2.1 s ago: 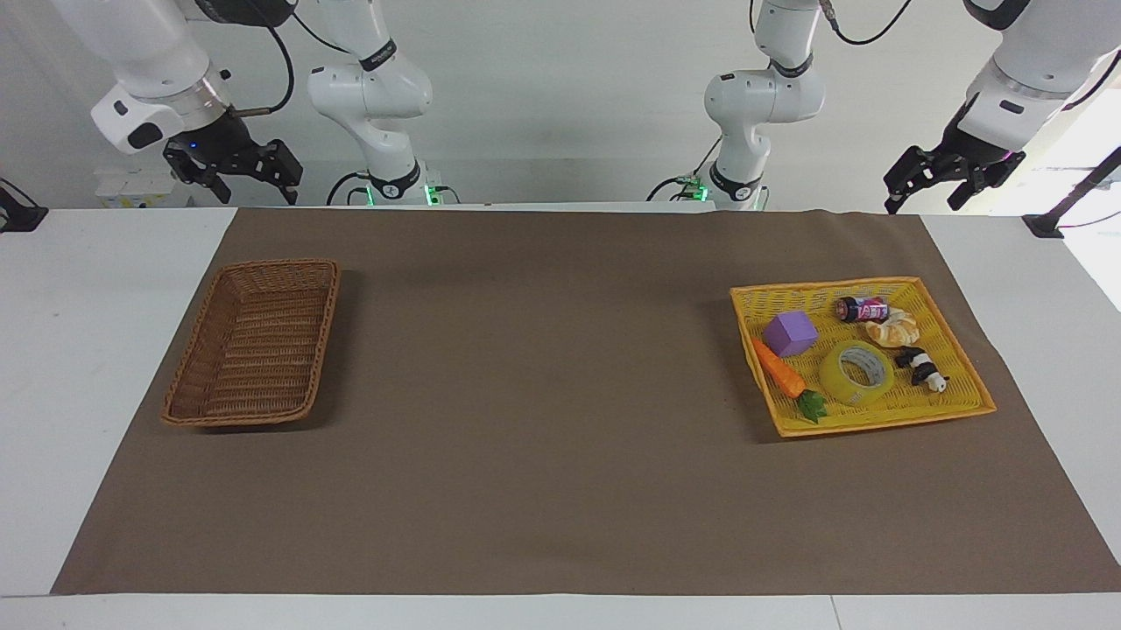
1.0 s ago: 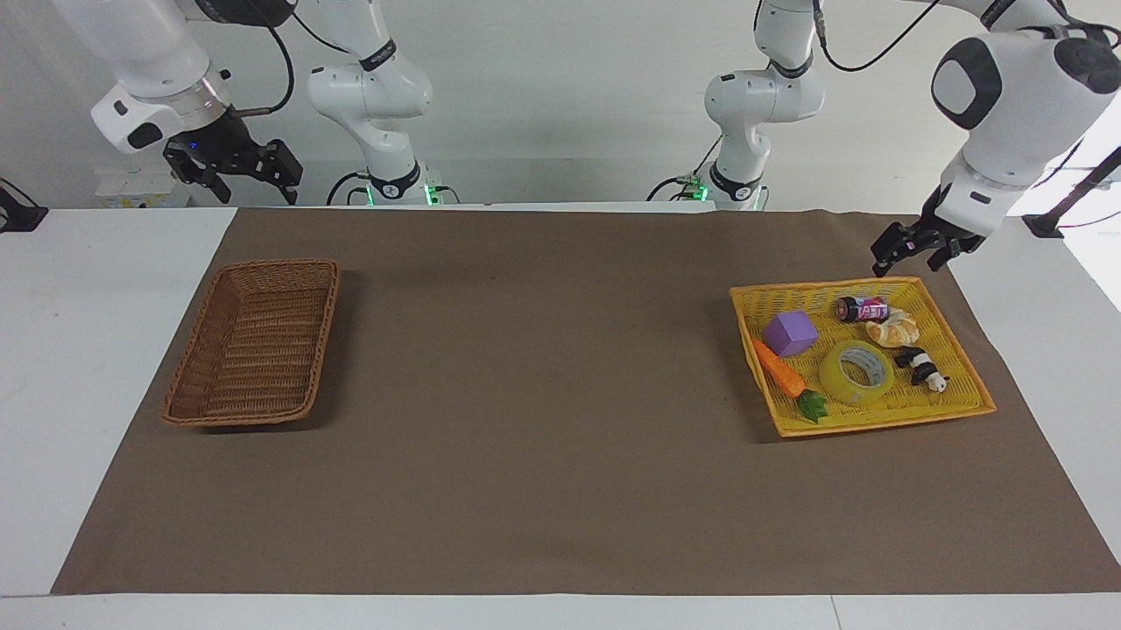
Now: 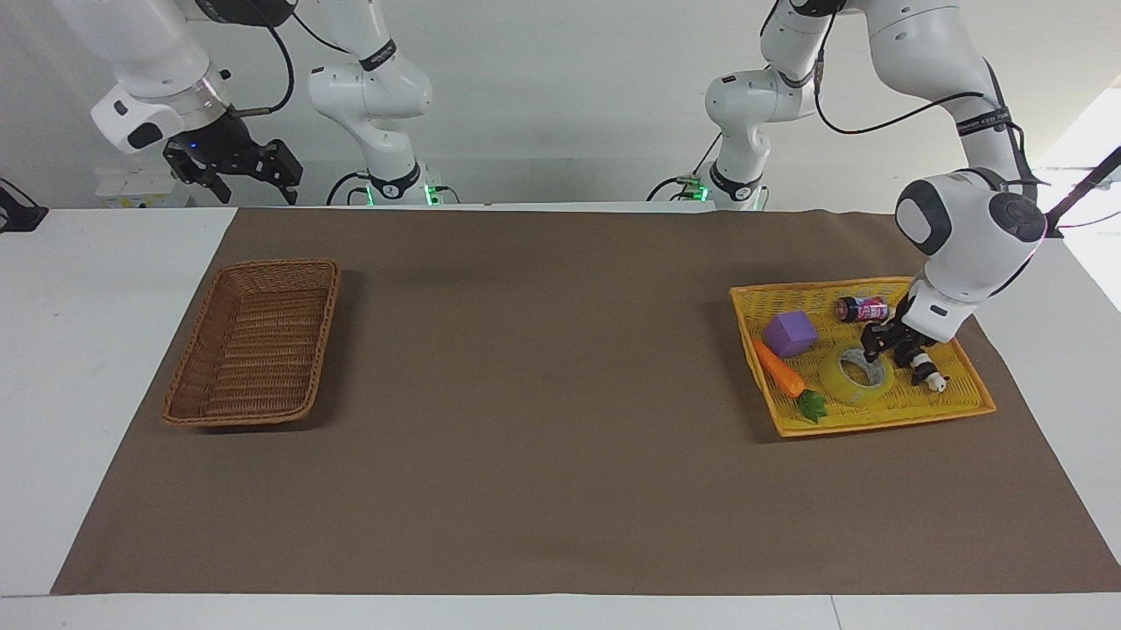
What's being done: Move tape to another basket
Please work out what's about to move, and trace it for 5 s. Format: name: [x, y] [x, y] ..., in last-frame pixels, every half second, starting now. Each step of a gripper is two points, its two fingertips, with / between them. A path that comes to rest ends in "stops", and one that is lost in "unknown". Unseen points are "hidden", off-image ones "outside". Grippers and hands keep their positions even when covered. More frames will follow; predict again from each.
yellow tape roll: [857, 373] [857, 373] [858, 371] [813, 354] [707, 324] [673, 310] [664, 292] stops
left gripper: [226, 201]/[292, 203] [226, 201]/[292, 203] [226, 201]/[292, 203] [226, 201]/[292, 203] [226, 201]/[292, 203] [232, 199]/[299, 200] [249, 194]/[315, 191] [338, 216]/[397, 193] [472, 284]/[509, 257] [601, 309]/[631, 289] [627, 297]/[656, 276]
right gripper: [867, 359]/[902, 364] [860, 371]/[884, 375] [861, 368]/[876, 375] [821, 350]/[827, 359] [716, 321]/[721, 330] [682, 307]/[687, 316] [674, 292]/[680, 301] stops

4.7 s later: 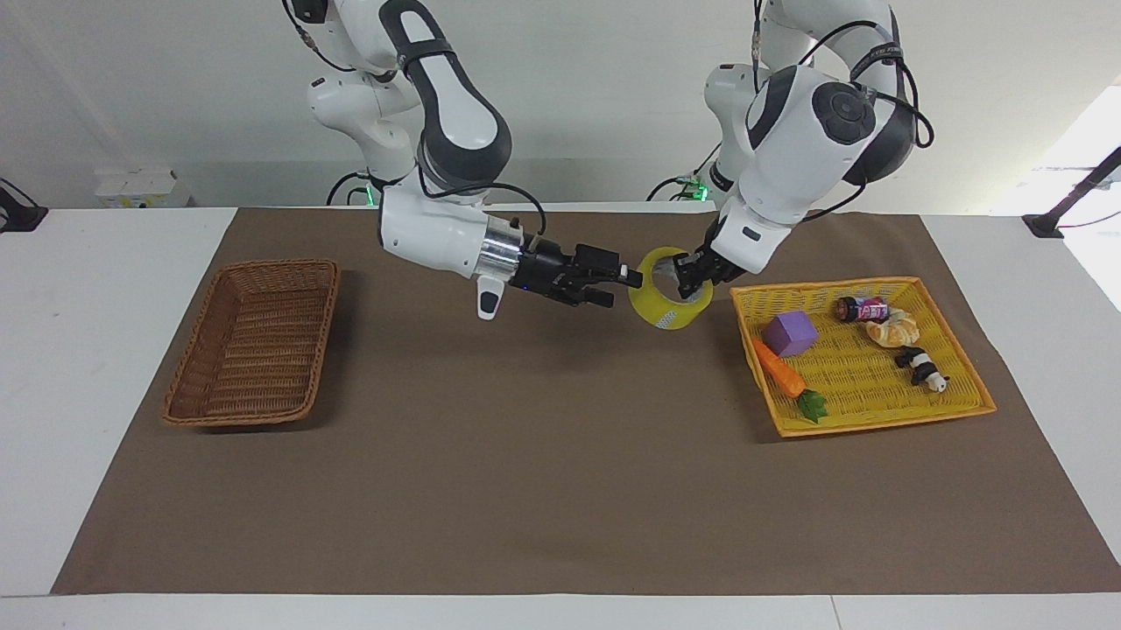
yellow tape roll: [671, 287] [669, 285] [671, 286] [672, 293] [667, 302] [552, 331] [363, 327] [271, 314] [270, 317] [282, 324] [278, 331]
left gripper: [613, 303]/[643, 282] [634, 294]/[664, 273] [653, 284]/[664, 278] [656, 284]/[666, 279] [653, 287]/[662, 282] [538, 313]/[546, 310] [347, 308]/[356, 305] [254, 296]/[262, 293] [253, 300]/[262, 299] [265, 307]/[274, 305] [252, 324]/[271, 310]
right gripper: [680, 285]/[685, 294] [678, 285]/[683, 294] [681, 285]/[687, 294] [723, 285]/[736, 285] [778, 284]/[797, 275] [898, 274]/[910, 268] [909, 261]/[926, 252] [895, 251]/[920, 238] [889, 250]/[918, 236] [889, 250]/[925, 234] [893, 250]/[941, 234]

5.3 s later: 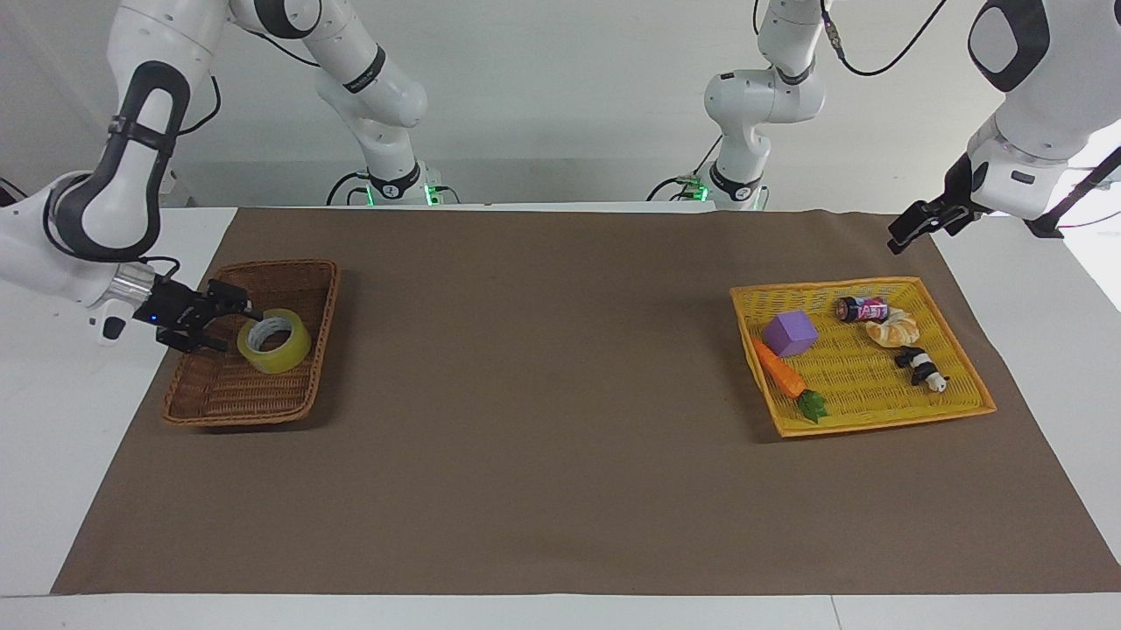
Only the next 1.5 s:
left gripper: [228, 348]/[263, 317] [201, 322]/[259, 288] [197, 244]/[267, 236] [207, 226]/[278, 219]

